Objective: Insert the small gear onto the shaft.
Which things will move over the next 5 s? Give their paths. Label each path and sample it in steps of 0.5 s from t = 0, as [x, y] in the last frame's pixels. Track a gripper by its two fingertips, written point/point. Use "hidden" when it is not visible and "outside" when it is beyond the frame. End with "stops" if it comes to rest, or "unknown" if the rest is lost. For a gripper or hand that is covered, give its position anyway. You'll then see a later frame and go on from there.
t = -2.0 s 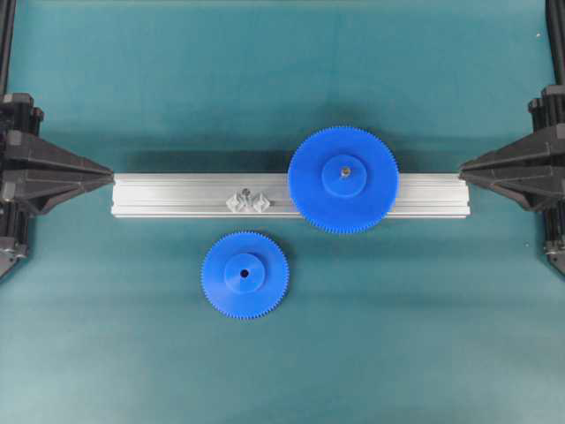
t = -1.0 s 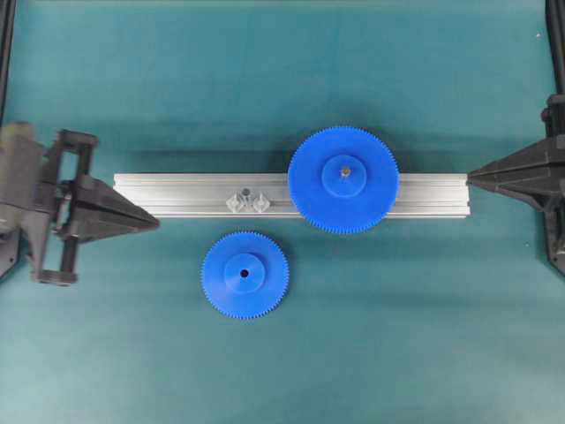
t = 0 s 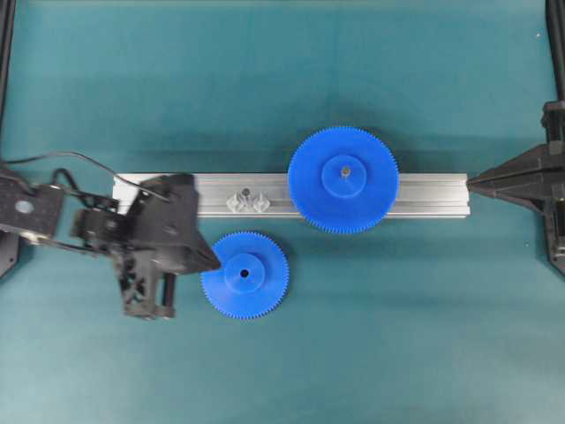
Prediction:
robot's left gripper: [215, 263]/[215, 266] [239, 271]/[239, 275] [246, 274]/[246, 278] [247, 275]/[246, 278] [247, 275]/[247, 278] [250, 264]/[248, 291] [249, 250]/[246, 309] [249, 242]/[247, 301] [249, 246]/[246, 304] stops

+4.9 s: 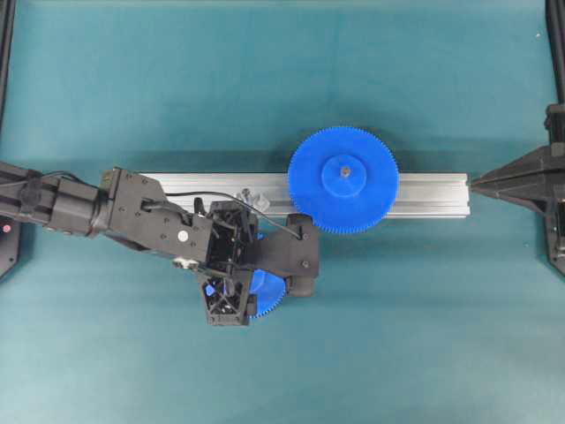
small blue gear: [245, 275] [246, 276] [248, 276] [242, 268] [237, 259] [242, 231] [247, 217] [248, 213] [252, 191] [247, 190] [251, 193]
robot's left gripper: [249, 248]/[247, 305] [251, 254]/[249, 297] [255, 254]/[253, 297] [257, 248]/[254, 294] [244, 233]/[237, 282] [245, 201]/[241, 250] [252, 188]/[248, 236] [254, 182]/[251, 231] [256, 161]/[253, 208] [252, 166]/[250, 211] [257, 170]/[255, 215]

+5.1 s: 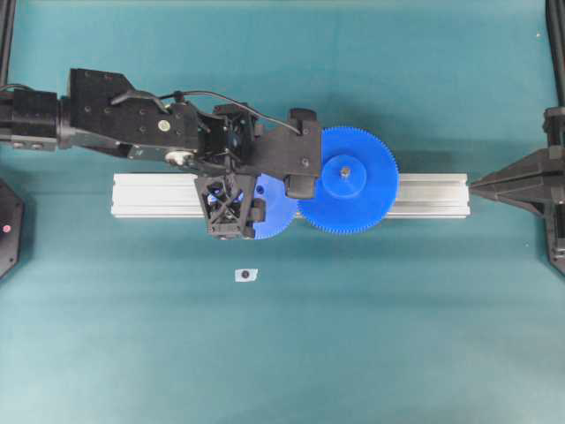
robot's left gripper: [256, 171]/[255, 215] [239, 176]/[238, 221] [241, 181]/[240, 225] [242, 181]/[241, 225] [241, 181]/[240, 225] [236, 183]/[235, 237] [247, 184]/[245, 239] [241, 169]/[240, 228] [246, 156]/[245, 219] [245, 156]/[245, 218] [240, 159]/[243, 220]

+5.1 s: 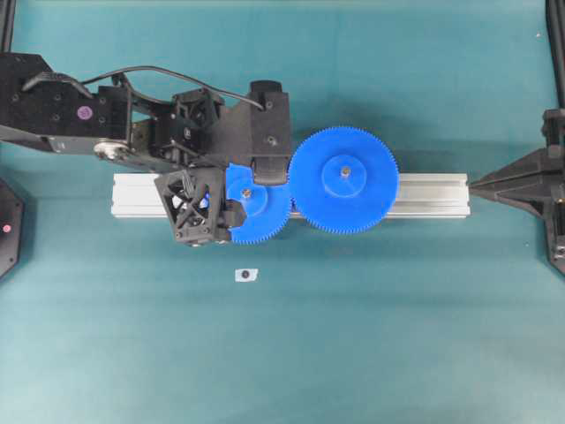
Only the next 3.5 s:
robot's left gripper: [240, 159]/[243, 220] [244, 160]/[246, 221] [250, 170]/[250, 231] [250, 174]/[250, 235] [249, 180]/[252, 242] [252, 191]/[253, 254] stops

